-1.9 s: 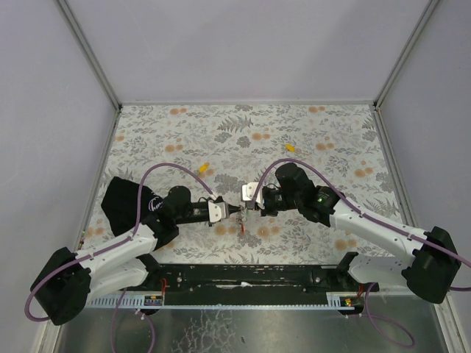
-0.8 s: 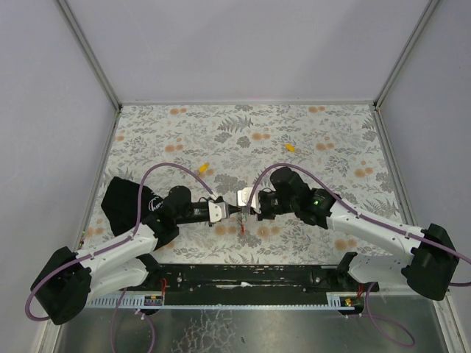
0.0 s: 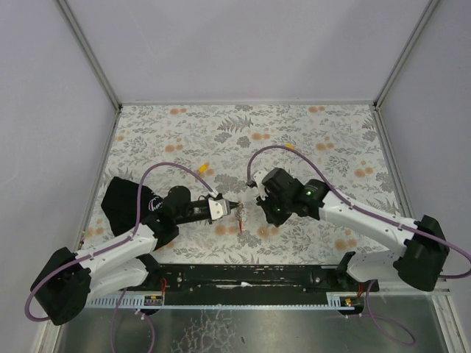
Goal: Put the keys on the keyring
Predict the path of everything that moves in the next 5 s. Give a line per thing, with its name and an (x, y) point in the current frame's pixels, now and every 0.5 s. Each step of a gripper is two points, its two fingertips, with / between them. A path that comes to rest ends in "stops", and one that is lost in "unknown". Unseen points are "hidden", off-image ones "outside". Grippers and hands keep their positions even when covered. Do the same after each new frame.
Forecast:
key with green tag: hidden (278, 224) (275, 211) (274, 210) hidden hidden hidden hidden (260, 201) (258, 205) (251, 209)
robot's right gripper: (268, 221)/(268, 221) (277, 219)/(277, 219) (268, 205)/(268, 205) (267, 200)/(271, 197) (266, 210)/(271, 207) (265, 205)/(269, 203) (266, 204)/(268, 203) (267, 205)/(267, 205) (263, 201)/(263, 201) (257, 199)/(257, 199) (251, 208)/(251, 208)

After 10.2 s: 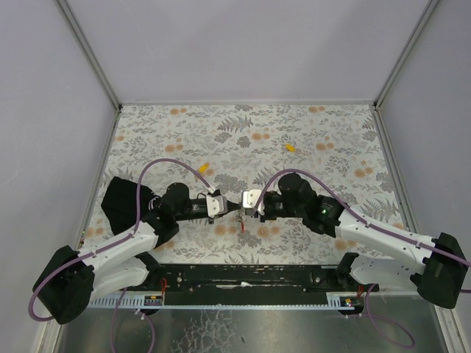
robot's right gripper: (246, 210)/(246, 205) (245, 206)/(245, 206) (244, 207)/(244, 207) (244, 207)/(244, 207) (243, 207)/(243, 207) (244, 205)/(244, 205) (239, 203)/(239, 203) (250, 204)/(250, 204) (246, 204)/(246, 204) stops

